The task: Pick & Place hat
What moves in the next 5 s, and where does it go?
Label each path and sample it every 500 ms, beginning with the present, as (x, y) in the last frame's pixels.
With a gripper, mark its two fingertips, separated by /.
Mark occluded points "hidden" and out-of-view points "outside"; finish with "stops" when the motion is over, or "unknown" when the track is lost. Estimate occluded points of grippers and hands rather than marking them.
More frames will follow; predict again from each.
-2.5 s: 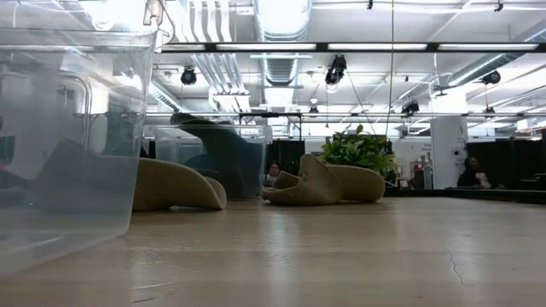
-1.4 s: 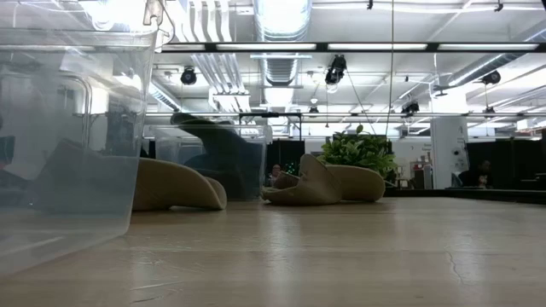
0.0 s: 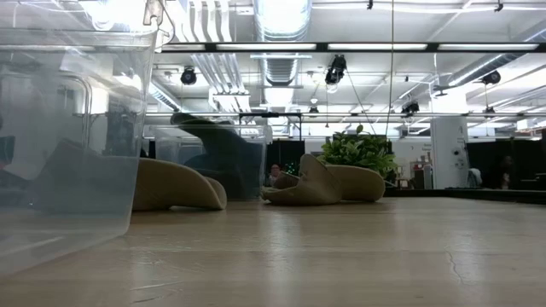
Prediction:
robot's right gripper: outside outside outside outside outside outside outside outside (248, 16)/(239, 33) (312, 102)/(299, 100) (348, 119)/(340, 110)

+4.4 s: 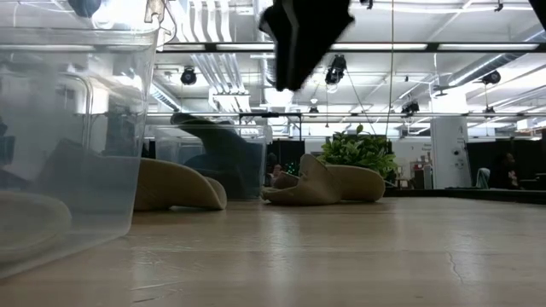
tan baseball cap: (322, 182) (322, 182) (322, 182) (323, 182) (323, 182) (307, 148) (303, 101) (280, 46) (268, 23) (261, 6) (255, 4)
robot's right gripper: (295, 88)/(282, 90) (345, 119)/(336, 109) (351, 150)/(347, 138) (353, 177)/(349, 165) (358, 182)/(358, 180) (335, 145)/(335, 145) (340, 97)/(340, 97) (321, 41)/(321, 41) (308, 10)/(308, 10) outside outside

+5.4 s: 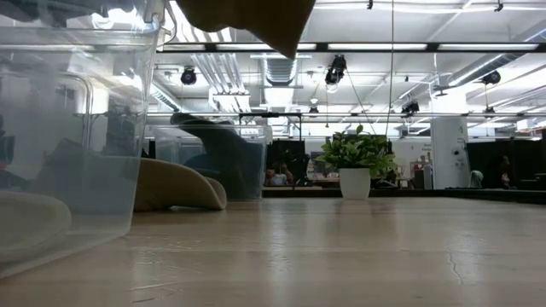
robot's right gripper: outside outside outside outside outside outside outside outside outside/(312, 7) outside outside

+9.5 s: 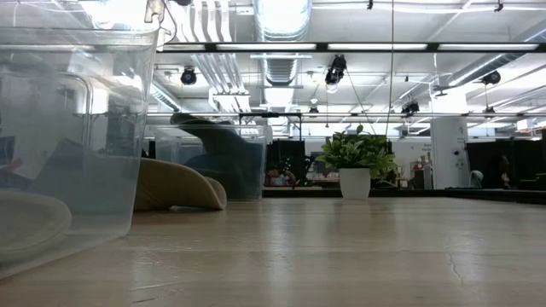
tan baseball cap: (21, 223) (23, 221) (34, 204) (53, 186) stops
clear plastic bin: (68, 132) (70, 130) (84, 124) (101, 135) stops

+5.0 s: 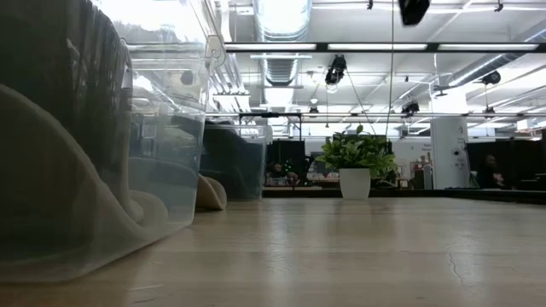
tan baseball cap: (126, 181) (126, 181) (126, 181) (126, 181) (126, 181) (131, 169) (137, 137) (140, 31) (138, 3) (141, 4) hidden
robot's right gripper: outside (286, 62)/(287, 64) (231, 124)/(244, 140) (223, 172)/(241, 183) (206, 180)/(220, 191) (208, 183)/(209, 184) (213, 126)/(213, 126) (222, 19)/(222, 19) outside outside outside

